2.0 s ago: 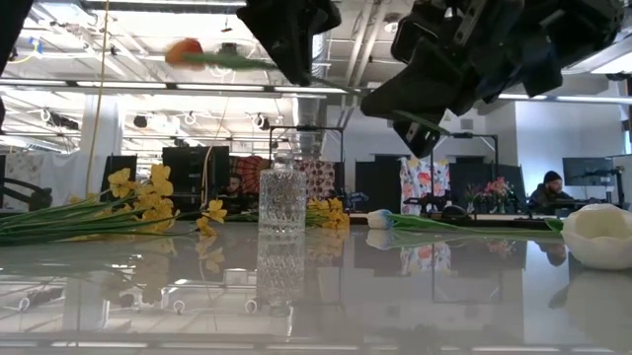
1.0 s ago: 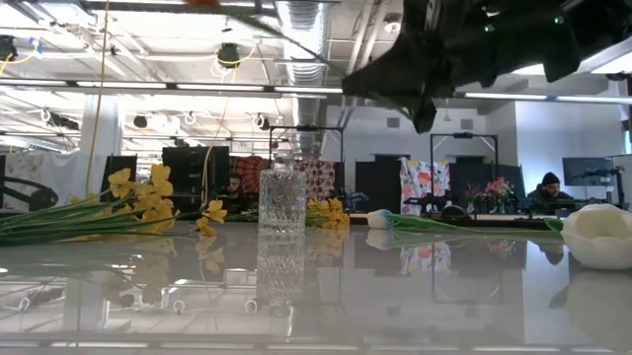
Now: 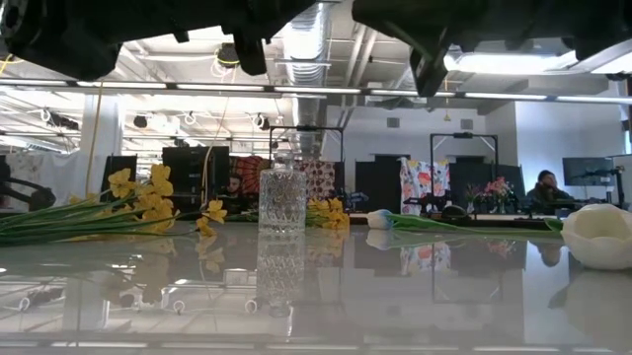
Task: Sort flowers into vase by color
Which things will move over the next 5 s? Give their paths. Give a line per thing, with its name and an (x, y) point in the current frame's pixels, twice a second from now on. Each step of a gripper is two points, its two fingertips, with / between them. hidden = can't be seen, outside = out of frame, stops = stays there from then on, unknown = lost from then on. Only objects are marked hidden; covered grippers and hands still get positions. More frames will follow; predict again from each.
robot's right gripper: (357, 16)/(356, 19) (357, 21)/(357, 25) (359, 10)/(355, 37) (398, 66)/(401, 87) (462, 94)/(469, 109) (474, 99)/(480, 114) (473, 115)/(480, 127) (474, 125)/(481, 136) (528, 151)/(531, 157) (585, 152)/(585, 162) outside

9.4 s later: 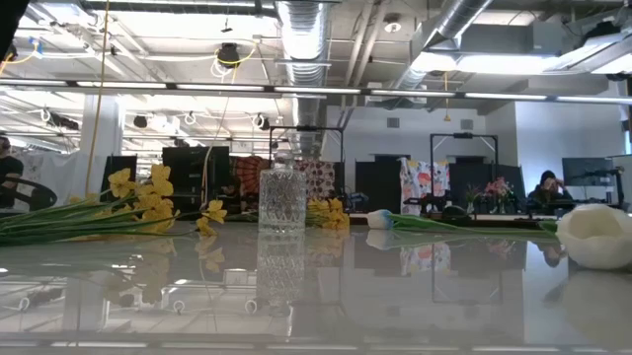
white tulip: (596, 237) (595, 236) (593, 236) (592, 236) (592, 236) (587, 236) (576, 235) (550, 234) (545, 234) (541, 234) (537, 234)
pink glass vase: hidden hidden hidden hidden hidden hidden (627, 196) (616, 166) (615, 164) stops

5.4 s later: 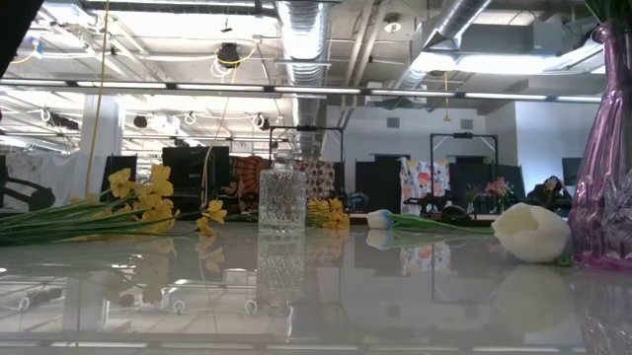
white tulip: (533, 234) (533, 234) (533, 234) (527, 233) (506, 232) (488, 232) stops
pink glass vase: (609, 159) (609, 159) (609, 159) (606, 158) (594, 155) (584, 155) stops
yellow flower bunch: (107, 214) (107, 214) (107, 214) (107, 214) (103, 215) (99, 215) (107, 214) (128, 215) (149, 215) (181, 211) (173, 219)
robot's left gripper: outside outside outside (230, 38)/(218, 15) (177, 145)/(177, 124) (61, 194)/(70, 175) (7, 188)/(16, 177) (27, 244)/(34, 242) (60, 219)/(60, 219) (107, 146)/(105, 144) (84, 232)/(70, 238)
robot's right gripper: outside outside outside/(618, 178) (592, 181)/(571, 181) (548, 228)/(535, 225) (537, 213)/(525, 211) (593, 193)/(584, 197) outside outside outside outside

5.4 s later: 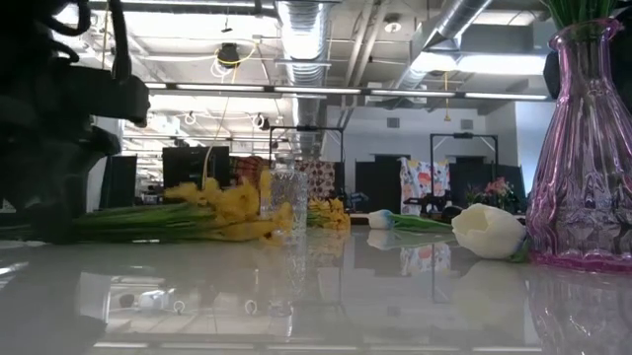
yellow flower bunch: (173, 218) (225, 144) (278, 69) (307, 31) (301, 48) (295, 65) (293, 77) (296, 81) stops
yellow flower bunch: (294, 215) (294, 215) (294, 215) (294, 215) (294, 215) (294, 215) (294, 215) (294, 215) (294, 215) (294, 215) (293, 199)
clear glass vase: (283, 197) (283, 197) (283, 197) (281, 197) (276, 197) (270, 197) stops
robot's left gripper: (79, 238)/(70, 242) (231, 63)/(231, 62) (299, 8)/(299, 8) (310, 58)/(310, 58) (310, 73)/(310, 73) (300, 97)/(300, 97) (284, 135)/(287, 130) (265, 129)/(263, 121) (227, 171)/(229, 172) (250, 213)/(249, 216) (235, 217)/(235, 217)
robot's right gripper: outside outside (622, 165)/(612, 174) (621, 164)/(610, 173) (623, 164)/(612, 173) (623, 163)/(615, 173) (629, 163)/(620, 173) (630, 163)/(620, 173) (628, 162)/(616, 172) (622, 159)/(612, 170) outside

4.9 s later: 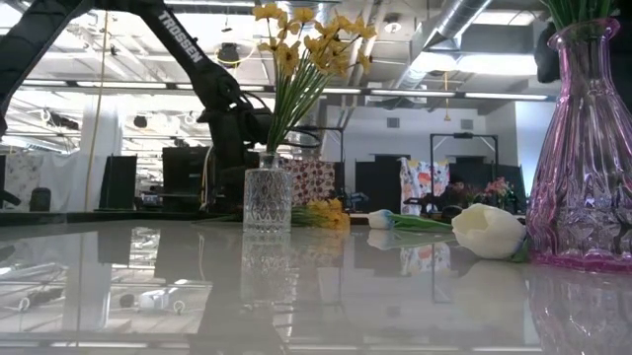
yellow flower bunch: (298, 84) (298, 84) (298, 84) (298, 84) (300, 85) (304, 88) (312, 91) (304, 88) stops
yellow flower bunch: (292, 215) (296, 136) (251, 58) (217, 15) (223, 27) (260, 47) (279, 51) (283, 64) (289, 76) (293, 82) (293, 81)
robot's left gripper: (241, 223)/(241, 223) (255, 148)/(255, 148) (259, 67)/(259, 67) (219, 23)/(219, 23) (238, 51)/(238, 51) (265, 79)/(265, 79) (279, 87)/(279, 87) (277, 103)/(277, 103) (283, 132)/(284, 132) (263, 132)/(265, 124) (243, 108)/(240, 96)
robot's right gripper: outside/(629, 173) outside/(628, 134) (504, 66)/(510, 67) (466, 50)/(471, 52) (460, 46)/(465, 49) (458, 44)/(463, 47) (458, 44)/(463, 47) (458, 44)/(463, 47) (457, 43)/(461, 47) (470, 89)/(473, 93) (477, 180)/(482, 183)

